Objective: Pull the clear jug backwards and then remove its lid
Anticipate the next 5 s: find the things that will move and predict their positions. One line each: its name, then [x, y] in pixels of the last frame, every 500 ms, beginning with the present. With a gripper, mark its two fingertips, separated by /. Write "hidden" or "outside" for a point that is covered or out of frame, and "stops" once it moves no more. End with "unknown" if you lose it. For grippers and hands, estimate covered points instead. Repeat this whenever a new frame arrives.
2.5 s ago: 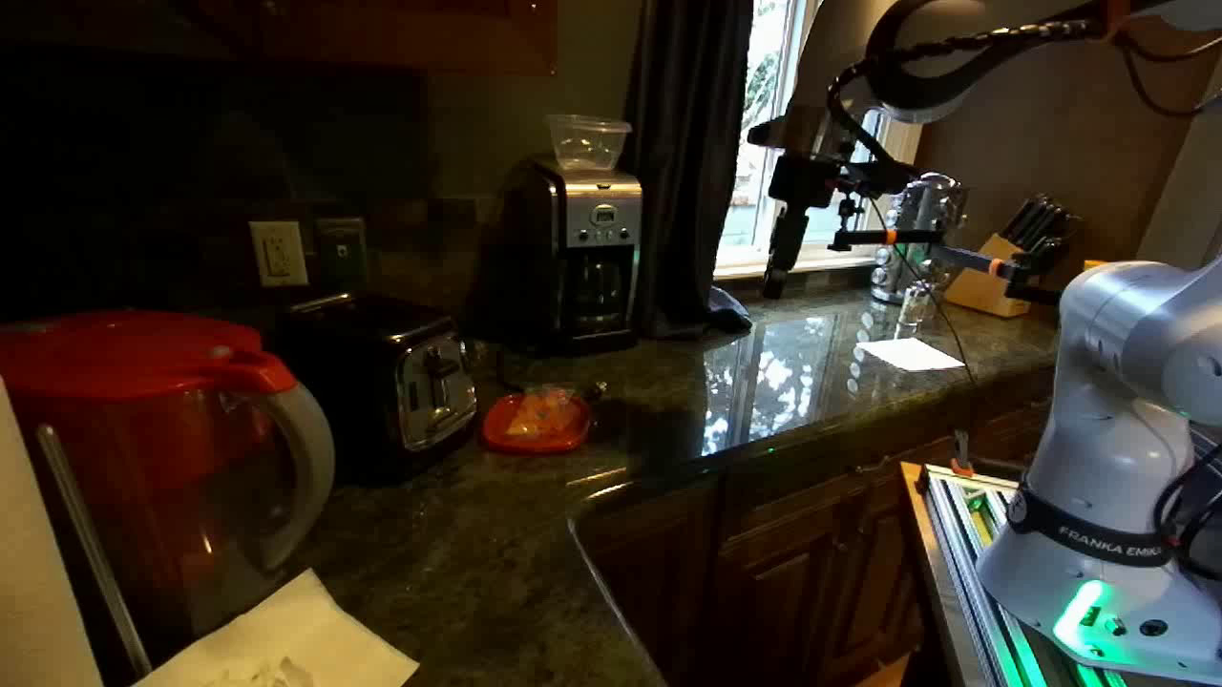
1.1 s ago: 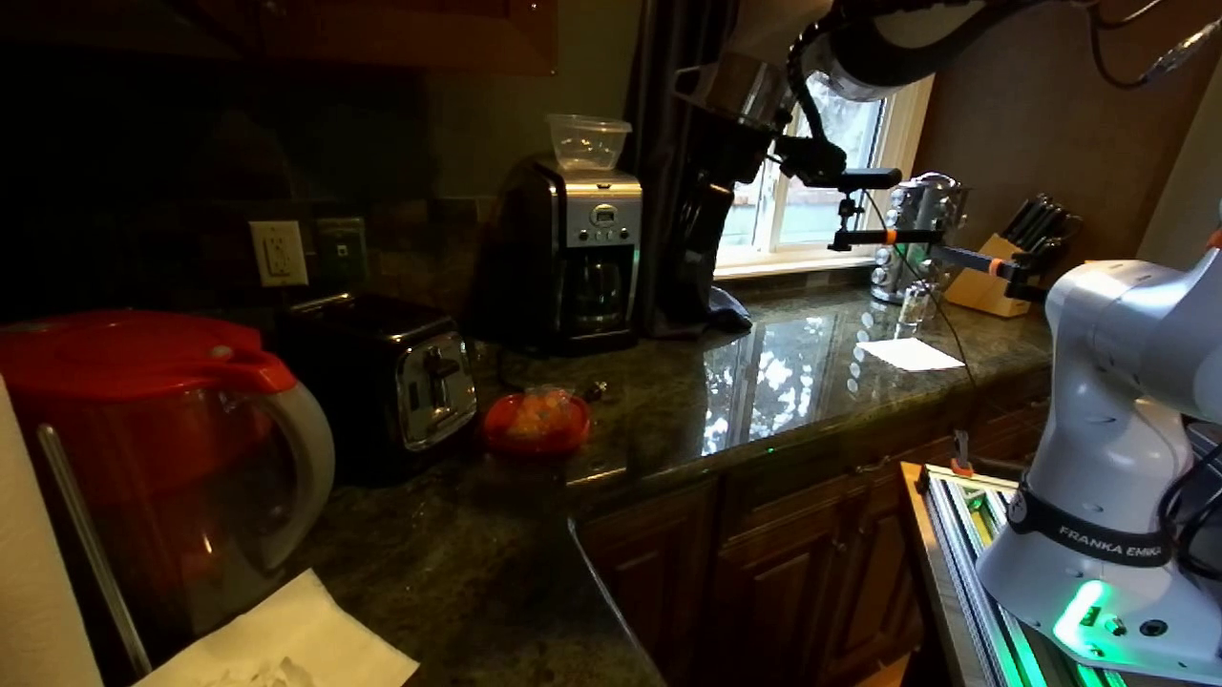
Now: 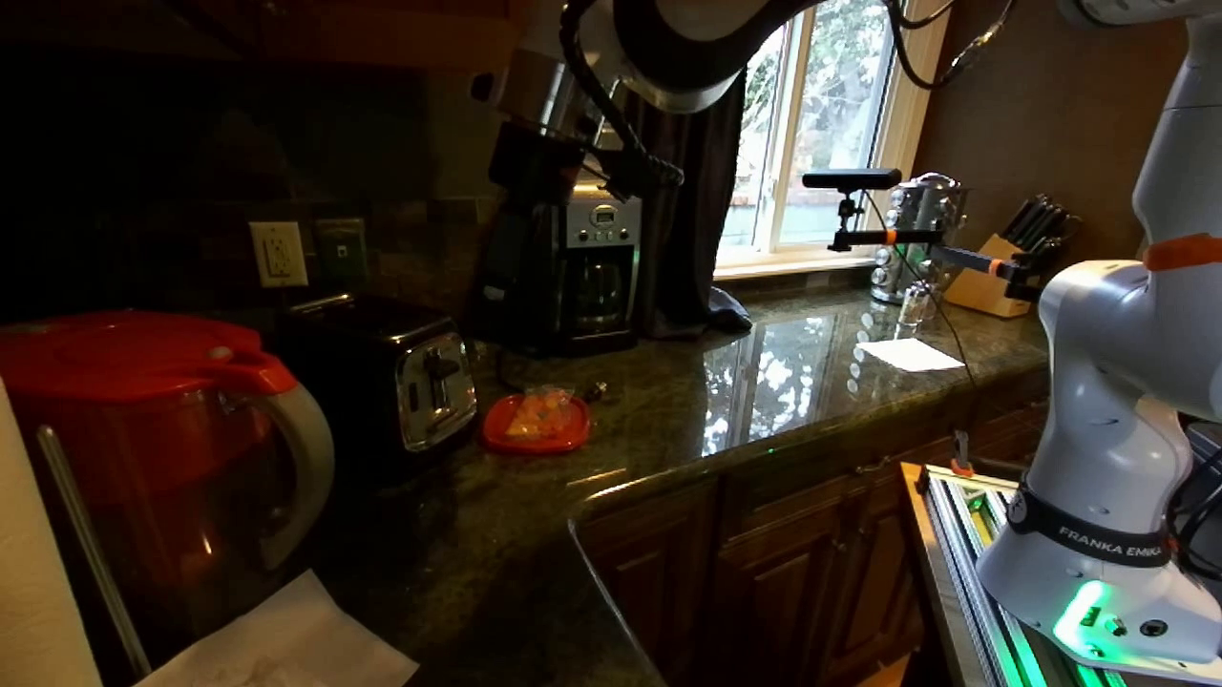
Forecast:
clear jug with red insert: [158, 481] [158, 481] [158, 481] [158, 481] [160, 480] [181, 471] [219, 454] [257, 443] [292, 441] [345, 449] [365, 452]
red jug lid: [128, 353] [128, 353] [128, 353] [128, 353] [129, 352] [144, 344] [173, 329] [207, 321] [247, 321] [314, 328] [341, 331]
black robot gripper: [483, 330]/[481, 313] [391, 348]/[399, 335] [334, 406]/[344, 384] [296, 431]/[302, 391] [262, 443]/[265, 394] [262, 381]/[269, 367] [284, 339]/[291, 328] [317, 316]/[323, 306] [367, 333]/[373, 322] [447, 376]/[450, 364] [473, 391]/[476, 367]

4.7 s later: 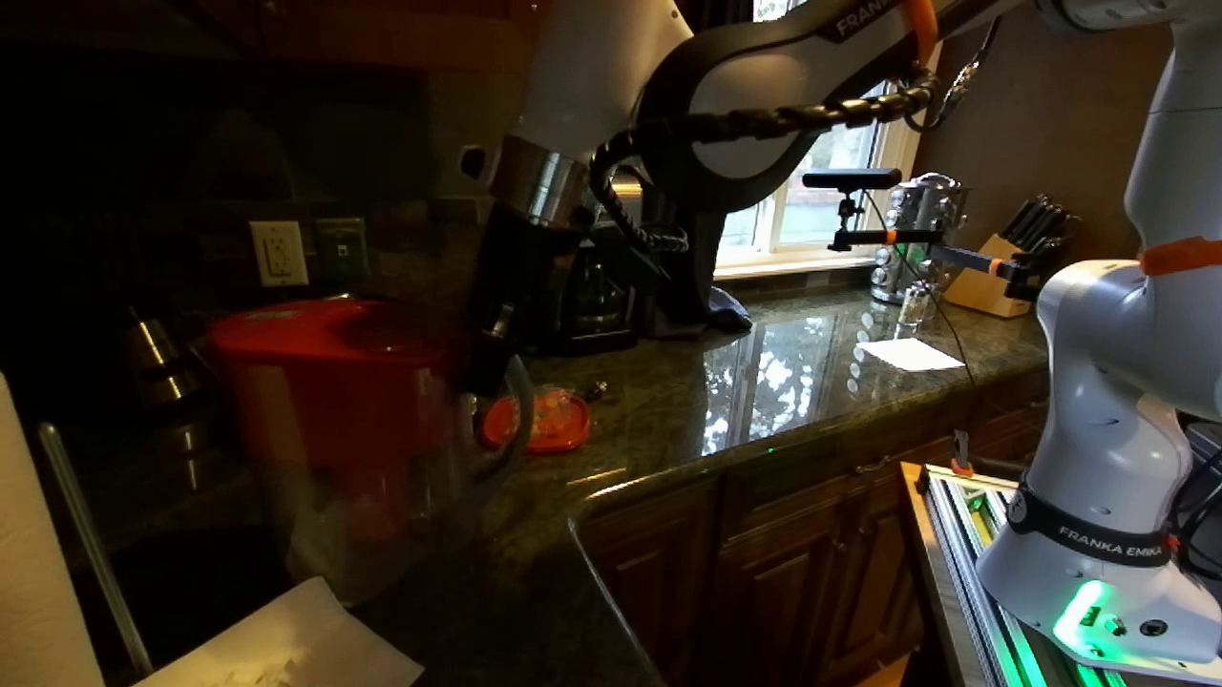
clear jug with red insert: [365, 452] [365, 452] [365, 452] [365, 452] [363, 452] [354, 450] [350, 453] [340, 453] [320, 447] stops
red jug lid: [340, 332] [341, 330] [342, 330] [342, 330] [340, 330] [331, 327] [327, 321] [309, 301] [272, 271] [251, 251] [221, 305]
black robot gripper: [477, 393]/[479, 382] [471, 390]/[474, 359] [475, 362]/[475, 341] [485, 372]/[483, 349] [474, 380]/[474, 359] [466, 367]/[468, 356] [458, 343]/[461, 334] [426, 300]/[429, 292] [370, 251]/[371, 241] [340, 214]/[340, 205] [309, 235]/[305, 216]

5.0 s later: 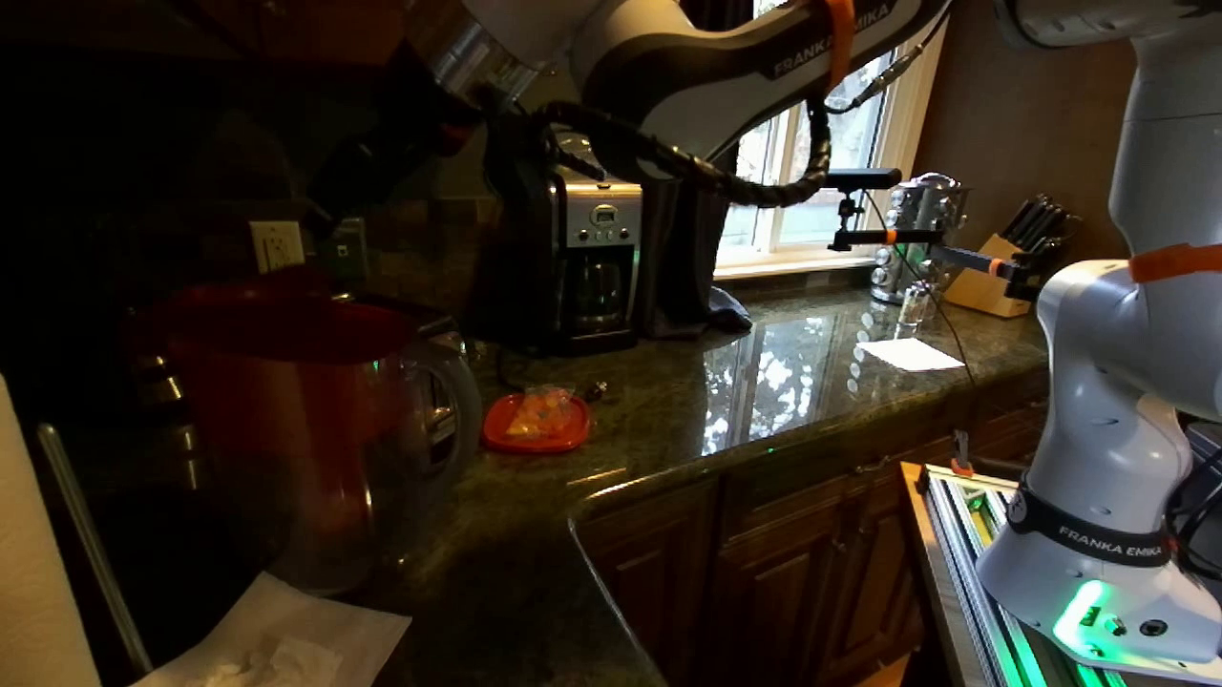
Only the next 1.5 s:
red jug lid: [221, 305] [179, 427] [175, 443] [174, 450]
black robot gripper: [309, 235]/[305, 216] [304, 269]/[302, 241] [386, 305]/[383, 278] [468, 340]/[464, 313]

